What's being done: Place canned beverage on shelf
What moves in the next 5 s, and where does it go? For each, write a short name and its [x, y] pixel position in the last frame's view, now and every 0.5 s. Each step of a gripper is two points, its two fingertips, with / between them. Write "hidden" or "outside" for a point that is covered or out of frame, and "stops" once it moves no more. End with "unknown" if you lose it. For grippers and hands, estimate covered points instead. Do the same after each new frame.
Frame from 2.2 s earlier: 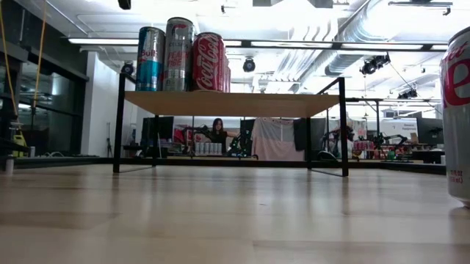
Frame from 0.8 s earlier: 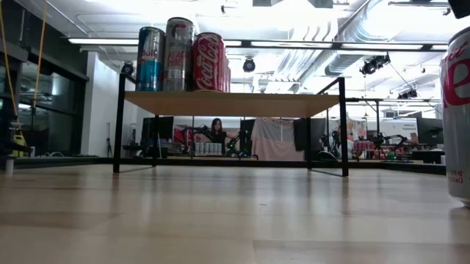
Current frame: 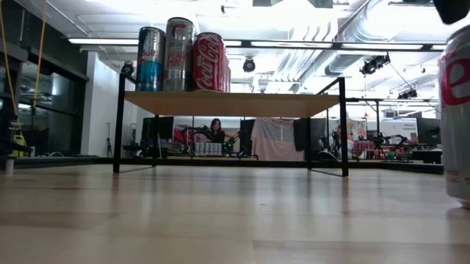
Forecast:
silver Diet Coke can: [461, 117] [457, 119] [387, 87] [317, 56] [274, 48] [271, 49] [263, 15] [247, 3] [240, 2] [223, 3] [207, 1]
robot's right gripper: [449, 27]/outside [450, 71]/outside outside outside/[297, 4] [284, 35]/[279, 48] [281, 35]/[279, 50] outside/[272, 13] outside outside outside outside/[277, 2]

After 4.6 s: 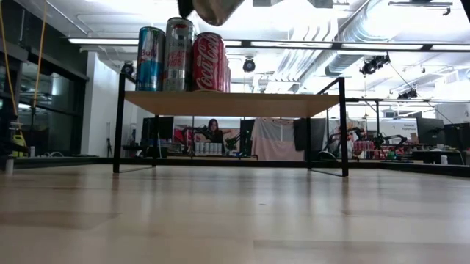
silver Diet Coke can: [219, 4] [205, 0] [218, 2] [223, 2] [224, 5] [224, 1] hidden hidden [295, 1] [287, 19] [274, 48]
robot's right gripper: outside outside outside outside outside outside outside outside outside outside/[272, 23] [247, 52]/[261, 66]

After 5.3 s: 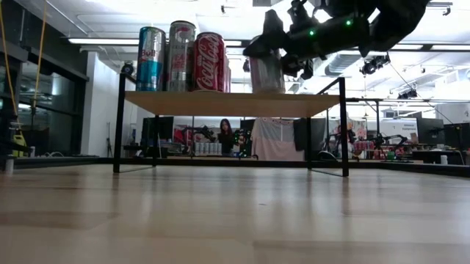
robot's right gripper: [246, 54]/[262, 67] [246, 50]/[261, 67] [261, 22]/[272, 44] [279, 4]/[289, 23] [297, 51]/[298, 52] [289, 56]/[289, 56] [268, 56]/[268, 56] outside/[269, 0] outside/[259, 11] [256, 26]/[261, 48] [256, 43]/[260, 60]

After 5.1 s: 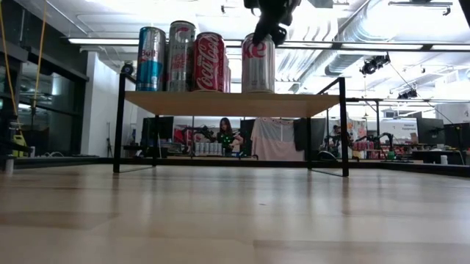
silver Diet Coke can: [258, 63] [252, 61] [246, 60] [248, 61] stops
robot's right gripper: [255, 44]/[258, 59] [255, 44]/[249, 54] [246, 37]/[242, 50] [249, 41]/[247, 54] [250, 41]/[248, 54] [249, 41]/[247, 54] [249, 38]/[246, 53] [248, 21]/[248, 41] [282, 21]/[280, 47] [270, 51]/[279, 66] [263, 63]/[263, 63]

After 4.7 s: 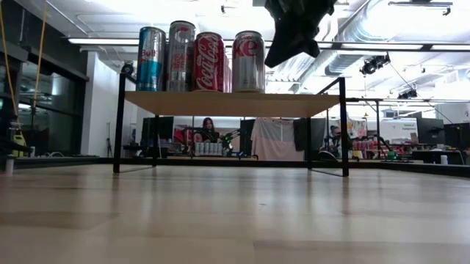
silver Diet Coke can: [249, 62] [248, 63] [239, 67] [239, 67] [239, 67] [240, 66] [241, 63] stops
robot's right gripper: [269, 65]/[270, 67] [262, 66]/[263, 66] [258, 67]/[258, 67] [256, 51]/[256, 51] [240, 65]/[240, 65] [235, 60]/[235, 60] [232, 55]/[232, 55] [266, 48]/[266, 48] outside outside outside

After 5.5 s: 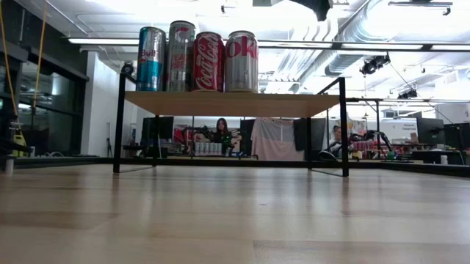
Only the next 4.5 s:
silver Diet Coke can: hidden hidden hidden hidden hidden hidden hidden [463, 15] [333, 23] [292, 59]
robot's right gripper: outside outside outside/[372, 8] outside outside outside outside outside outside/[330, 15] [288, 46]/[300, 57]

